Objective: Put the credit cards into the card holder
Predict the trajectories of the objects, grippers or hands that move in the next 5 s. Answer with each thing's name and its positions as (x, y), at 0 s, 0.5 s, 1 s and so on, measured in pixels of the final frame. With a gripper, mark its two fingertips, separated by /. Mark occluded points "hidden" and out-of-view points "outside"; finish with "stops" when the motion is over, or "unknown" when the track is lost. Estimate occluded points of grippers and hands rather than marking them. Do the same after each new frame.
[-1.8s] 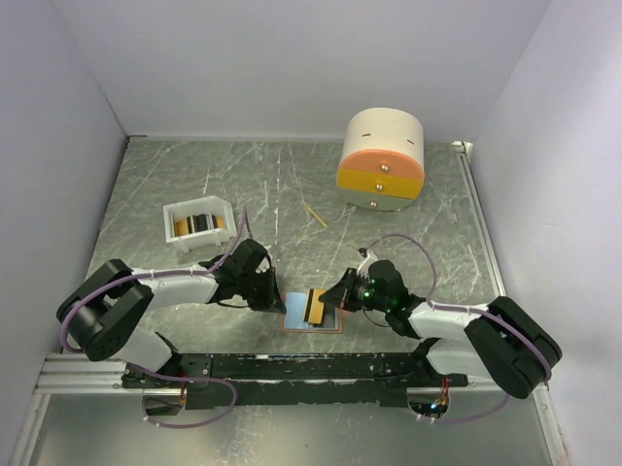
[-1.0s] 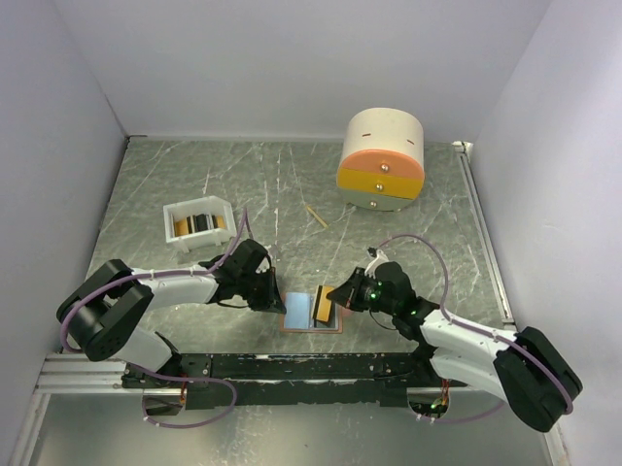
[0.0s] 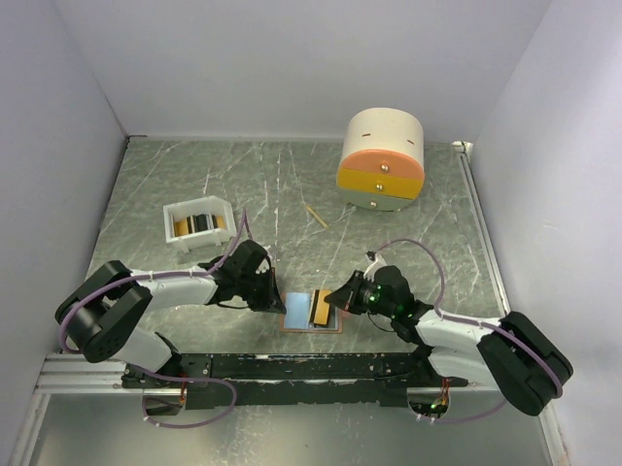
orange credit card with black stripe: (321, 307) (319, 308) (317, 310) (316, 312) (317, 312) (317, 312) (310, 311) (304, 311) stops
robot's left gripper: (285, 311)/(285, 311) (285, 311)/(285, 311) (285, 311)/(285, 311) (285, 311)/(285, 311) (285, 311)/(285, 311) (286, 312)/(286, 312) (287, 312)/(287, 312) (288, 313)/(288, 313) (288, 313)/(288, 313) (287, 312)/(287, 312) (271, 305)/(285, 303)
robot's right gripper: (325, 298)/(326, 298) (325, 301)/(326, 301) (323, 303)/(323, 304) (321, 304)/(322, 304) (322, 296)/(332, 299) (317, 305)/(327, 307) (310, 305)/(320, 307) (304, 307)/(314, 308) (303, 308)/(311, 308) (303, 310)/(312, 310) (320, 300)/(333, 301)

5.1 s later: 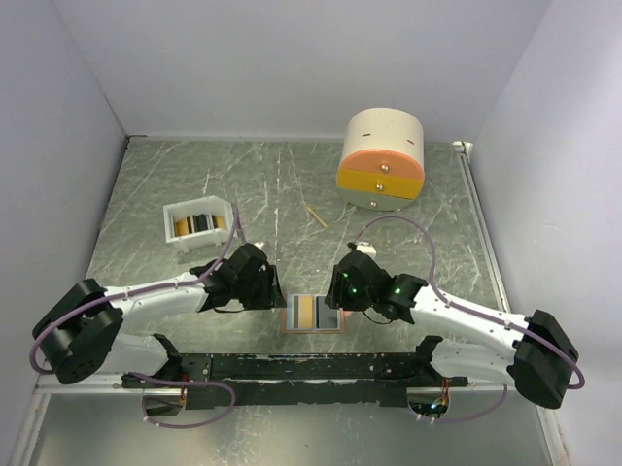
robot's left gripper: (271, 306)/(286, 304) (278, 304)/(295, 302) (279, 302)/(296, 300) (283, 303)/(299, 300) (297, 303)/(310, 299) (305, 299)/(315, 296) (305, 306)/(315, 303) (311, 307)/(313, 307) stops
robot's right gripper: (326, 300)/(339, 301) (344, 301)/(360, 302) (345, 306)/(364, 307) (347, 306)/(360, 307) (340, 308)/(344, 309) (326, 305)/(328, 306) (333, 302)/(336, 302) (333, 302)/(337, 302) (330, 300)/(337, 300) (336, 297)/(342, 298) (343, 293)/(349, 294)

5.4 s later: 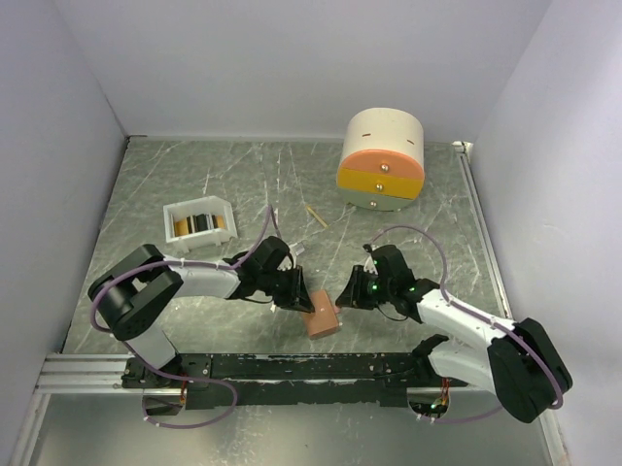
robot's right gripper: (336, 302)/(341, 303) (328, 305)/(333, 306) (327, 308)/(330, 309) (331, 305)/(334, 306) (327, 307)/(330, 308) (325, 308)/(328, 308) stops

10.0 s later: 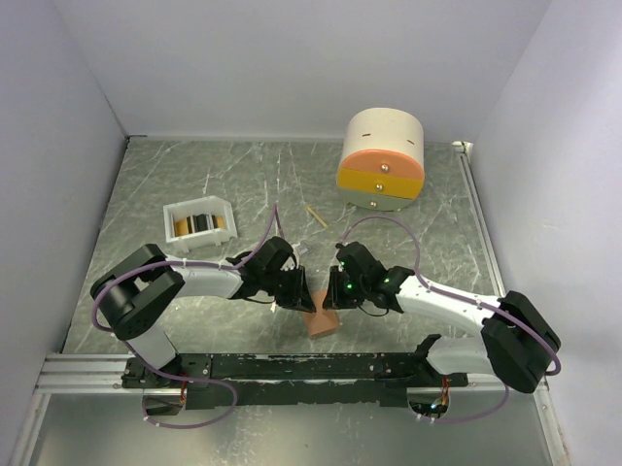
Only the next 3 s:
robot's left gripper: (312, 310)/(315, 310) (312, 310)/(315, 310) (312, 310)/(315, 310) (312, 310)/(315, 310) (305, 305)/(313, 305) (269, 240)/(296, 241) (238, 244)/(263, 247)
robot's right gripper: (323, 306)/(327, 306) (324, 308)/(328, 308) (323, 309)/(325, 309) (323, 309)/(325, 309) (324, 305)/(329, 305) (326, 255)/(360, 256) (350, 248)/(382, 255)

